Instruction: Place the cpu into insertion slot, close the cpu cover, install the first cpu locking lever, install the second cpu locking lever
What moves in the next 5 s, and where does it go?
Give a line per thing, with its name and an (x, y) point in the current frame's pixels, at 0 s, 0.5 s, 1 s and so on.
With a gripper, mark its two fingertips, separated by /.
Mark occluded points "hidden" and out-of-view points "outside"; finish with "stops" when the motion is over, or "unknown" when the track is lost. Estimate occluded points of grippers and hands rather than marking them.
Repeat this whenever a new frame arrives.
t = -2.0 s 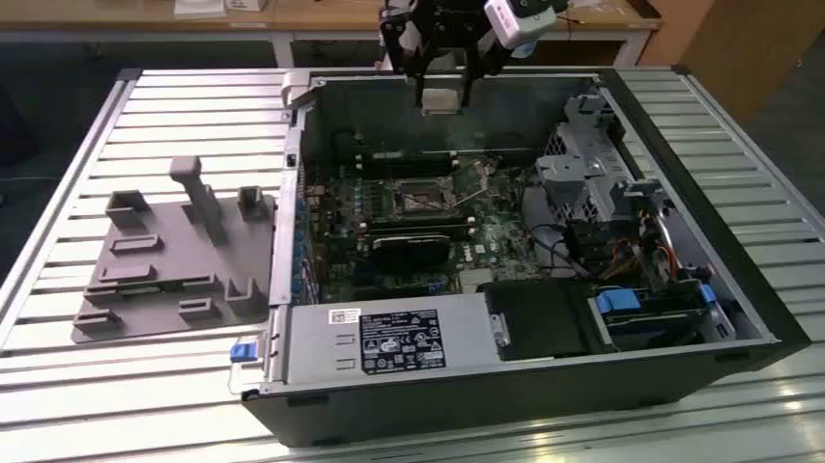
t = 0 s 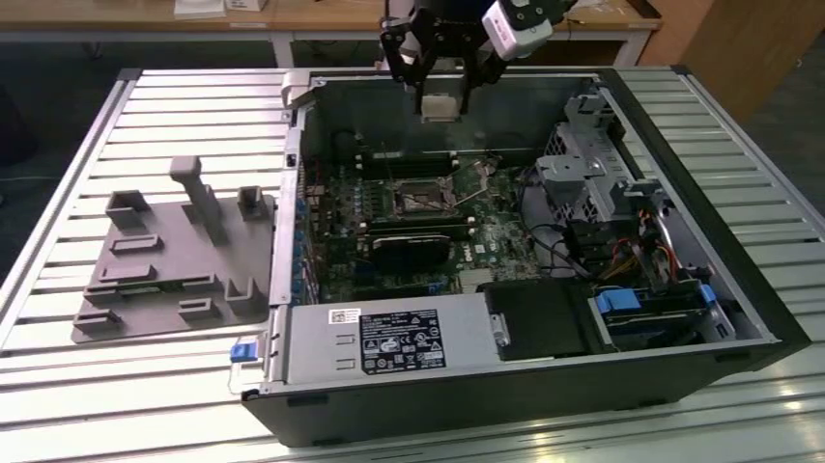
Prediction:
silver square CPU: (440, 108) (439, 113) (438, 117) (438, 122) (437, 127) (437, 130) (437, 133) (437, 136) stops
gripper: (457, 122)/(421, 122) (456, 124)/(421, 125) (456, 128)/(420, 128) (455, 133)/(420, 133) (454, 139)/(419, 139) (454, 143)/(419, 143) (454, 146)/(420, 144) (455, 149)/(421, 145) (456, 152)/(422, 145) stops

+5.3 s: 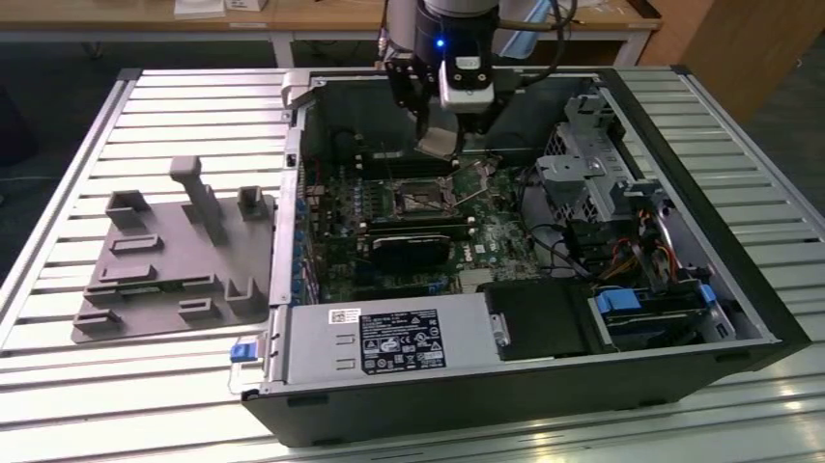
gripper: (457, 158)/(426, 146) (457, 160)/(427, 147) (457, 162)/(429, 147) (457, 164)/(431, 147) (457, 166)/(432, 147) (457, 168)/(434, 148) (456, 169)/(436, 148) (456, 172)/(438, 149) (455, 175)/(440, 152) stops

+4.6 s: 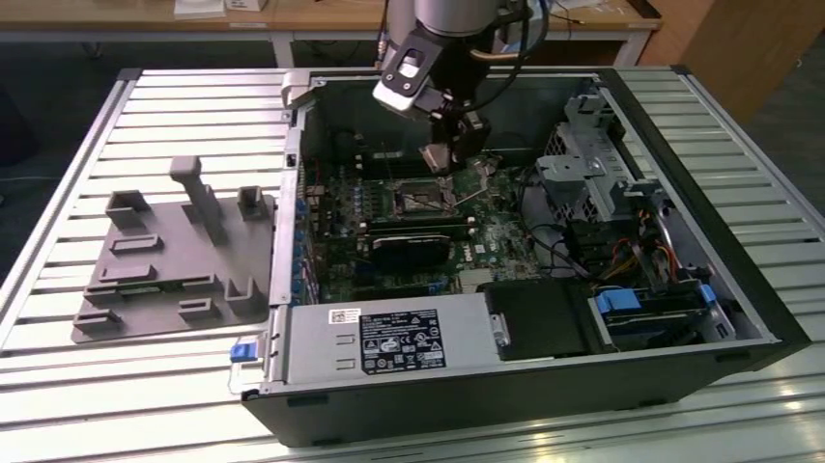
silver square CPU: (441, 157) (442, 159) (444, 161) (445, 162) (443, 165) (440, 167) (436, 170) (435, 171) (434, 173) stops
gripper: (454, 178)/(441, 155) (456, 180)/(443, 157) (456, 182)/(444, 159) (455, 184)/(446, 161) (452, 188)/(445, 164) (446, 191)/(440, 167) (443, 192)/(438, 168) (442, 194)/(437, 170) stops

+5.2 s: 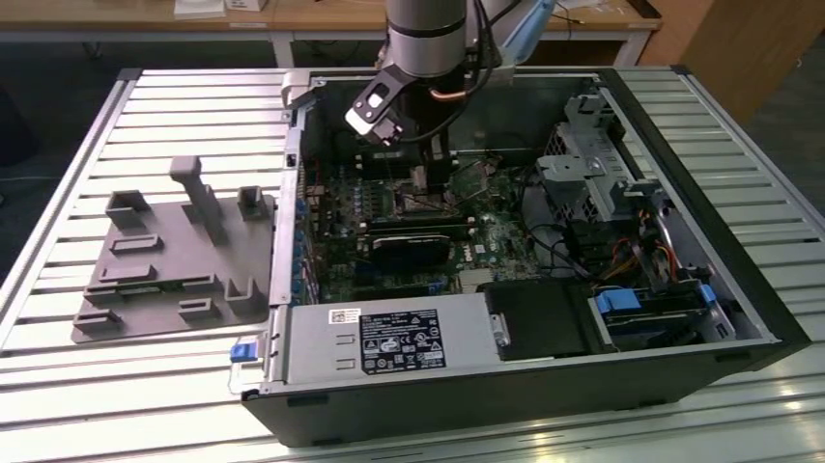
silver square CPU: (429, 177) (428, 179) (427, 182) (425, 185) (424, 188) (423, 191) stops
gripper: (435, 198)/(431, 174) (433, 199)/(429, 176) (431, 203)/(428, 180) (430, 206)/(426, 183) (428, 208)/(425, 186) stops

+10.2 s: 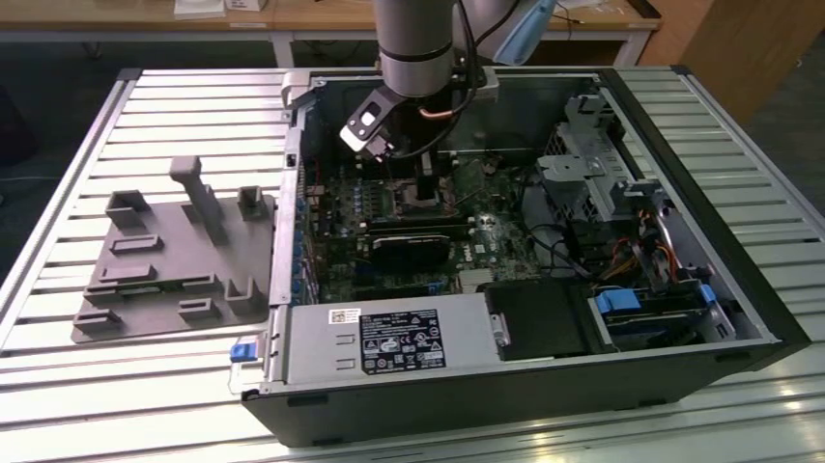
gripper: (427, 205)/(424, 186) (426, 201)/(424, 191) (425, 196)/(425, 195) (425, 196)/(425, 196) (421, 196)/(421, 196) (421, 196)/(421, 196) (424, 196)/(424, 196) (424, 193)/(424, 193) (425, 188)/(425, 188) (426, 183)/(426, 183) (427, 177)/(427, 177)

